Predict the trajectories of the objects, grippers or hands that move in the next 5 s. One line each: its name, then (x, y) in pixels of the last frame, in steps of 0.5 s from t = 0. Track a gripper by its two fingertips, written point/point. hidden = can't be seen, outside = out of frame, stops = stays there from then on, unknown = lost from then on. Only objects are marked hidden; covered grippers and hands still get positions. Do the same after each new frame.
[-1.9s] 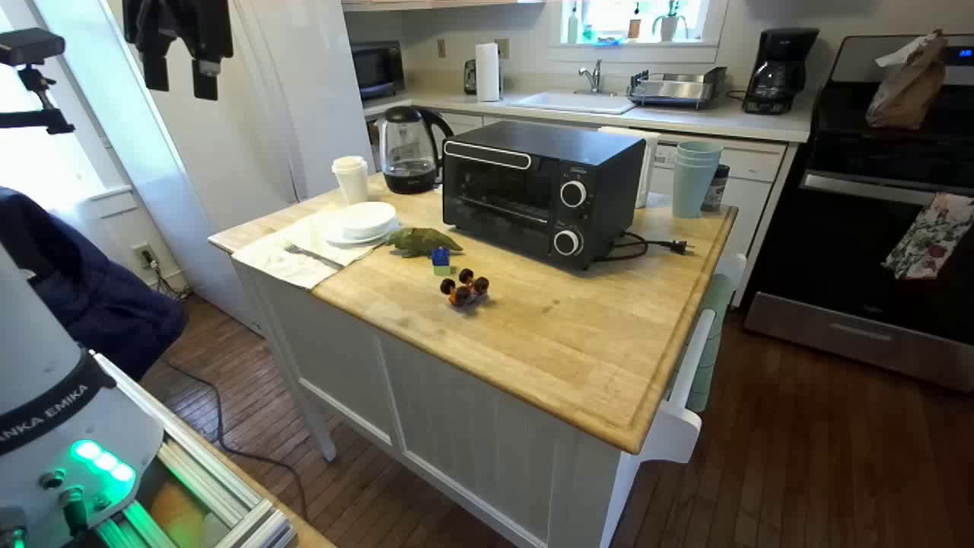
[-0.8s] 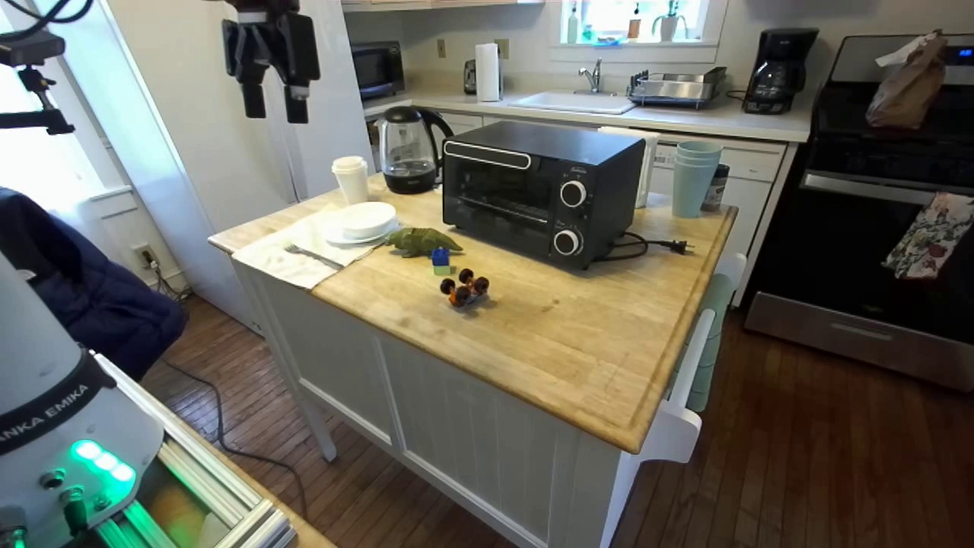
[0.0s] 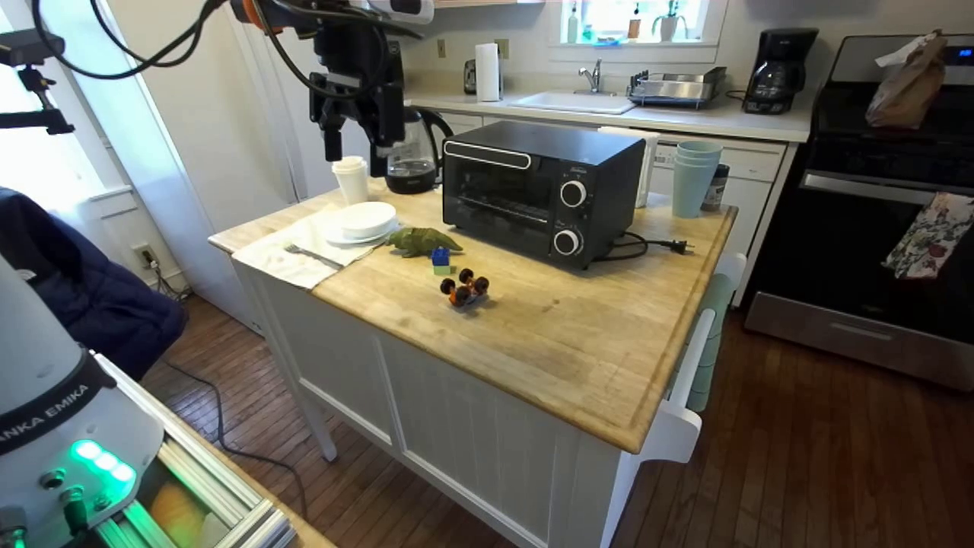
gripper: (380, 176)/(339, 162) (381, 176)/(341, 162) (420, 200)/(382, 185) (442, 232)/(407, 213) (456, 249)/(419, 226) (463, 252)/(427, 229) (482, 269)/(447, 248) (492, 284)/(460, 263) (495, 297)/(464, 276) stops

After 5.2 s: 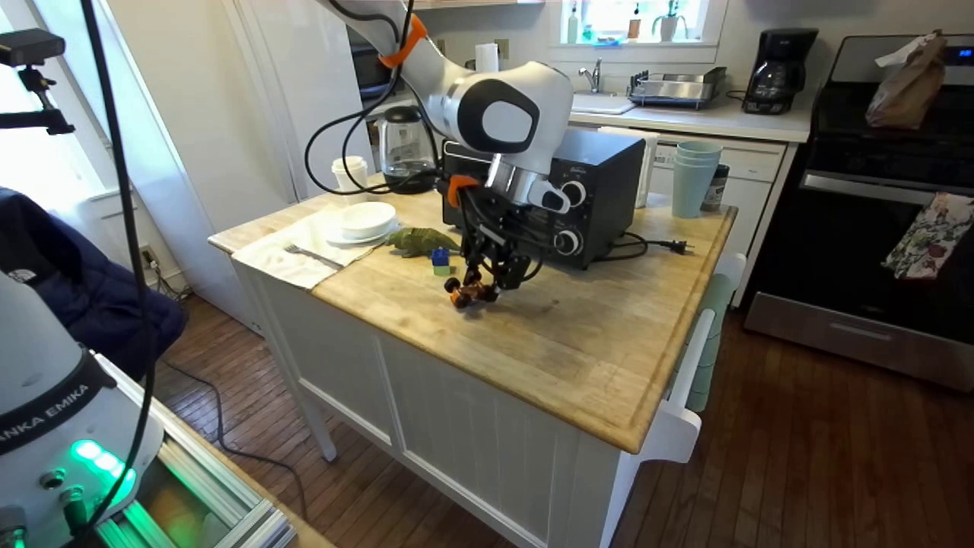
orange and blue toy truck: (469, 291) (472, 289) (479, 283) (492, 271) (503, 265) (518, 273) (525, 275) (528, 275) (528, 281) (517, 289) (505, 292)
gripper: (490, 303)/(470, 287) (491, 302)/(472, 287) (493, 296)/(477, 280) (504, 273)/(490, 259) (520, 266)/(507, 254) (538, 271)/(528, 261) (544, 272)/(535, 262) (548, 270)/(540, 260) (546, 274)/(538, 265) (535, 287)/(529, 279) (528, 298)/(522, 288)

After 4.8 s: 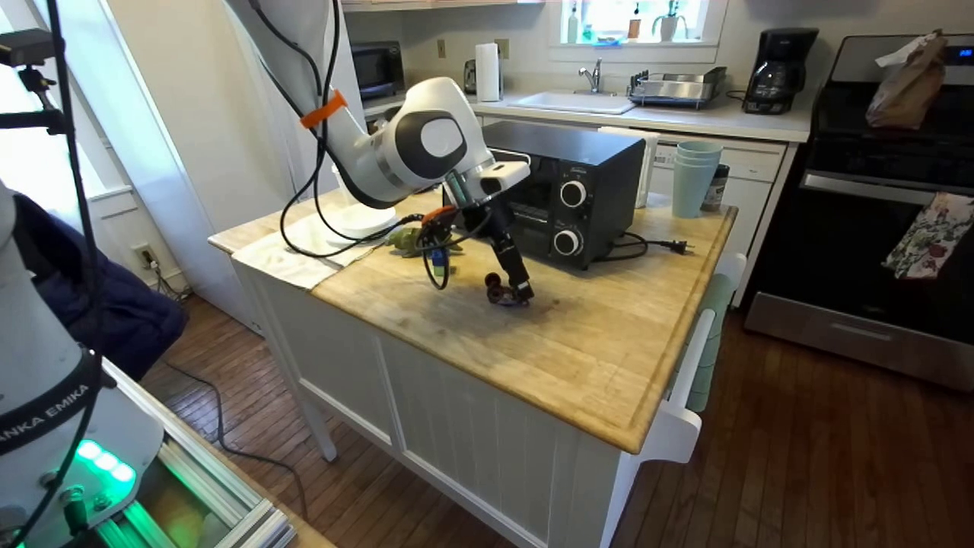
orange and blue toy truck: (505, 292) (505, 292) (505, 292) (505, 292) (504, 293) (504, 294) (504, 294) (506, 294) (508, 278) (523, 266) (538, 259)
gripper: (528, 297)/(522, 287) (524, 301)/(516, 285) (528, 299)/(516, 276) (529, 299)/(514, 275) (532, 303)/(515, 278) (534, 308)/(516, 281) (529, 305)/(521, 292) (530, 303)/(525, 295) (533, 292)/(528, 284) (554, 266)/(549, 259) (570, 249)/(566, 243)

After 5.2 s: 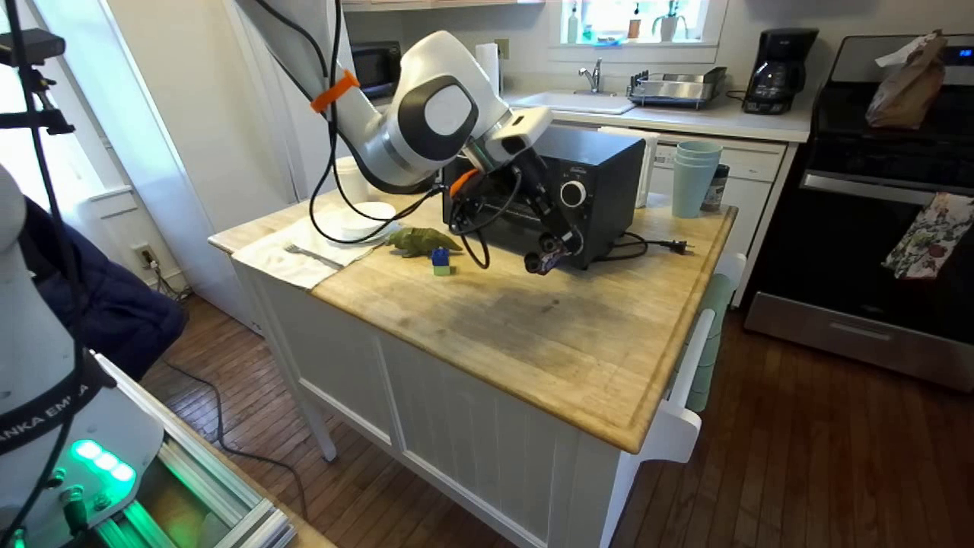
orange and blue toy truck: (543, 257) (540, 262) (537, 268) (534, 273) (537, 276) (537, 276) (538, 273) (538, 267) (538, 266) (536, 274) (530, 282)
gripper: (574, 245)/(570, 239) (563, 257)/(561, 250) (557, 260)/(555, 253) (559, 260)/(557, 252) (561, 258)/(557, 251) (560, 258)/(555, 250) (558, 257)/(553, 249) (556, 249)/(551, 242) (558, 241)/(552, 235) (555, 251)/(550, 245) (551, 262)/(547, 255)

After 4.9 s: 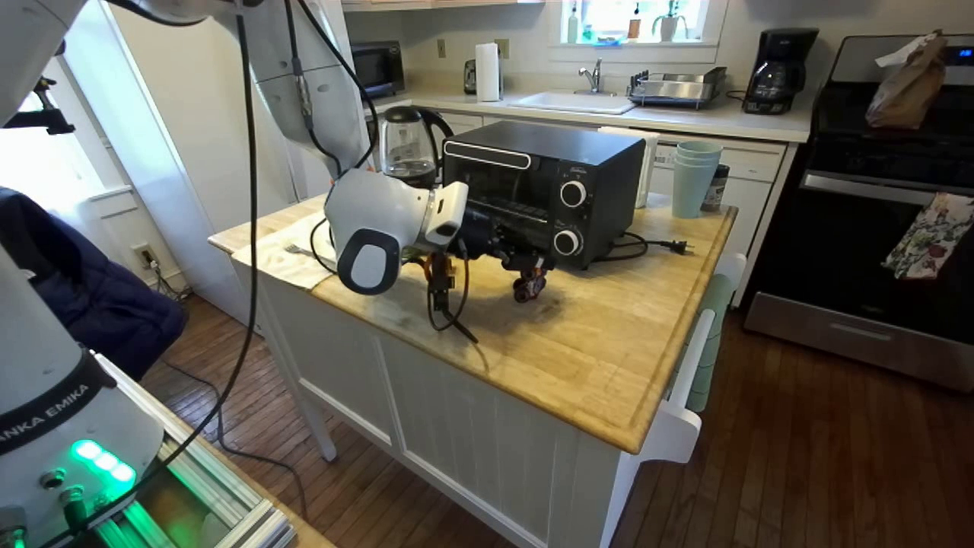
orange and blue toy truck: (530, 282) (531, 282) (535, 285) (565, 291) (572, 296) (575, 298) (575, 298) (575, 301) (572, 306) (567, 305) (560, 297)
gripper: (551, 262)/(547, 255) (552, 259)/(547, 253) (552, 263)/(547, 256) (551, 267)/(542, 255) (551, 271)/(540, 256) (554, 286)/(541, 263) (563, 298)/(555, 271) (578, 306)/(571, 278) (582, 315)/(577, 297) (572, 307)/(569, 299) (566, 293)/(559, 284)

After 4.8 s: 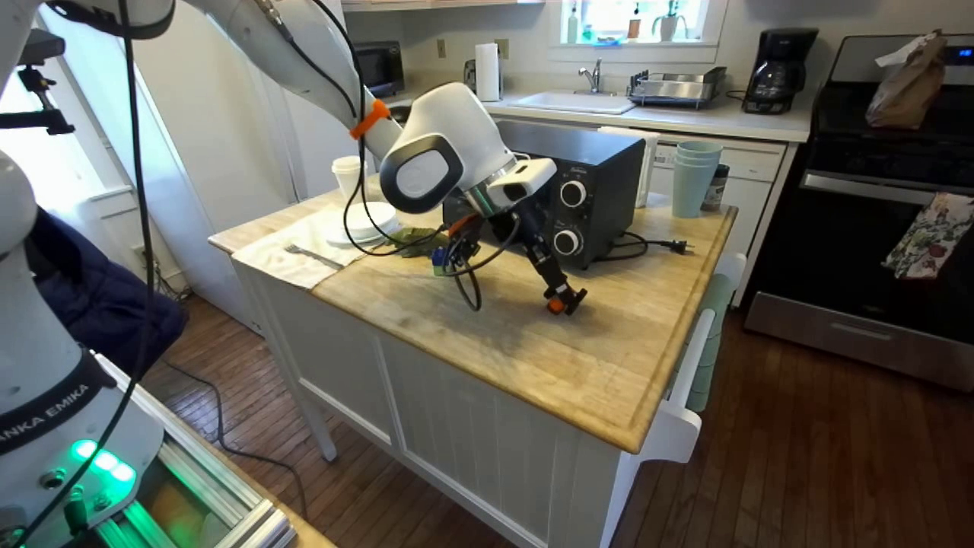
orange and blue toy truck: (565, 300) (552, 293) (540, 286) stops
gripper: (569, 298)/(564, 291) (554, 291)/(545, 277) (537, 280)/(525, 263) (530, 268)/(509, 247) (526, 266)/(501, 243) (524, 267)/(498, 245) (522, 283)/(492, 258) (541, 287)/(503, 262) (558, 296)/(519, 268) (569, 292)/(532, 260) (572, 291)/(539, 256)

